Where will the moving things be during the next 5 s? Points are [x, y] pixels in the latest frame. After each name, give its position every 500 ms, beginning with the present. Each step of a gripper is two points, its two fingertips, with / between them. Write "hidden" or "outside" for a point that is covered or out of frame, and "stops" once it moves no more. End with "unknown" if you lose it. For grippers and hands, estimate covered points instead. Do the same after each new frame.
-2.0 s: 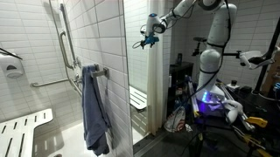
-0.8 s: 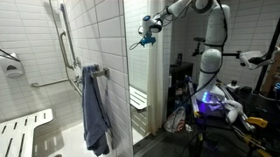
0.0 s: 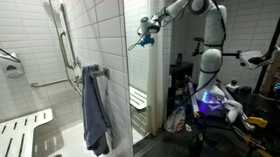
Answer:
white shower curtain: hidden hidden hidden hidden hidden hidden [1, 153] [3, 150] [4, 147] [4, 149] [4, 150]

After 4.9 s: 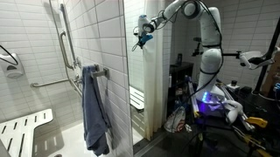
white shower curtain: [3, 150] [5, 147] [8, 140] [9, 136] [11, 132] [11, 130] [11, 130] [11, 130] [12, 129] [14, 122] [17, 109]
robot gripper: outside outside outside outside outside outside outside outside outside [0, 64]/[2, 64] [11, 60]/[13, 60]

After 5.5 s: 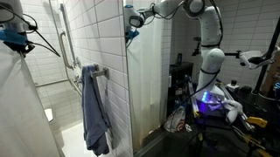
white shower curtain: [21, 97] [24, 93] [27, 90] [30, 87] [32, 86] [33, 85] [35, 84] stops
robot gripper: [21, 56]/[24, 57] [30, 55]/[33, 55] [39, 54]/[41, 54] [46, 53]/[48, 53] [49, 52]/[52, 52] [55, 52]/[58, 52] [61, 53]/[63, 53] [64, 54]/[66, 54] stops

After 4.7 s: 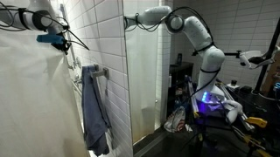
robot gripper: [65, 54]/[67, 54] [67, 55]/[69, 55] [71, 55]/[73, 55] [74, 55]/[76, 54] [75, 55]/[77, 54] [75, 55]/[78, 54] [73, 54]/[79, 54] [70, 53]/[81, 53] [65, 53]/[78, 53] [61, 52]/[73, 54] [57, 53]/[70, 55]

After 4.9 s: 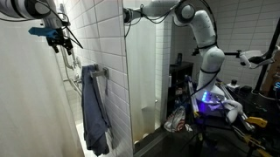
robot gripper: [57, 53]/[70, 55] [57, 56]/[70, 57] [57, 59]/[70, 60] [45, 61]/[60, 62] [35, 62]/[52, 63] [32, 63]/[49, 64] [29, 65]/[46, 66] [25, 68]/[42, 69] [25, 68]/[42, 69] [27, 67]/[45, 67] [33, 62]/[52, 60]

